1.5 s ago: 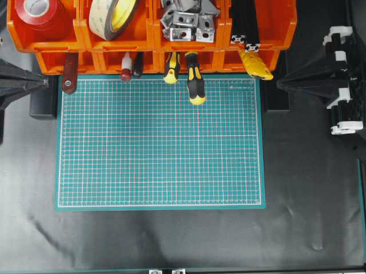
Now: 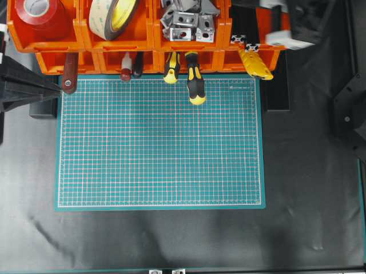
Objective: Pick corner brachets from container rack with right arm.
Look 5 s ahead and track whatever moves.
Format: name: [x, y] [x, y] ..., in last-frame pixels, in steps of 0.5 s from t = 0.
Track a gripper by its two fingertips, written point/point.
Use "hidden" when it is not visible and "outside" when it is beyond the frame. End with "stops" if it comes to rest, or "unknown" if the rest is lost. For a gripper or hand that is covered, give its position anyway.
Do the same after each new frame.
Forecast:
metal corner bracket: [185, 19] [185, 19] [185, 19] [181, 18] [180, 16] hidden hidden hidden [234, 173] [178, 180] [166, 168]
metal corner bracket: [186, 5] [186, 5] [184, 5] [182, 5] [184, 4] hidden hidden hidden [230, 160] [184, 164] [169, 154]
robot's left gripper: [64, 86]/[63, 91] [66, 87]/[65, 92] [67, 88]/[66, 93] [67, 88]/[66, 93] [66, 88]/[66, 93] [65, 87]/[65, 92] [64, 86]/[63, 91] [59, 85]/[58, 90] [40, 78]/[39, 83] stops
robot's right gripper: outside [197, 11]/outside [189, 9]/outside [183, 13]/outside [179, 5]/outside outside outside [237, 89]/[233, 47] [238, 192]/[224, 158] [180, 196]/[166, 171] [173, 186]/[160, 161]

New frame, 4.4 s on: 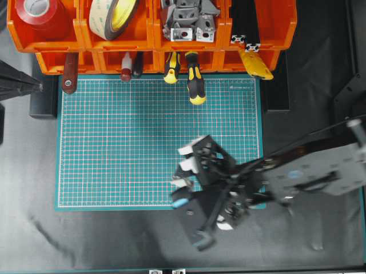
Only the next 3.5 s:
metal corner bracket: [181, 183] [166, 170] [167, 163] [167, 166] [168, 170] [168, 173] stops
metal corner bracket: [187, 166] [170, 155] [169, 147] [170, 150] [172, 153] [174, 156] stops
robot's left gripper: [39, 78]/[39, 83] [38, 77]/[37, 82] [36, 77]/[35, 82] [24, 72]/[23, 78] [15, 72]/[14, 78] [2, 77]/[1, 82] stops
robot's right gripper: [187, 201]/[173, 175] [173, 188]/[159, 163] [172, 179]/[159, 154] [172, 180]/[157, 145] [190, 187]/[181, 147] [242, 168]/[237, 123] [325, 133]/[315, 93] [332, 120]/[323, 81]

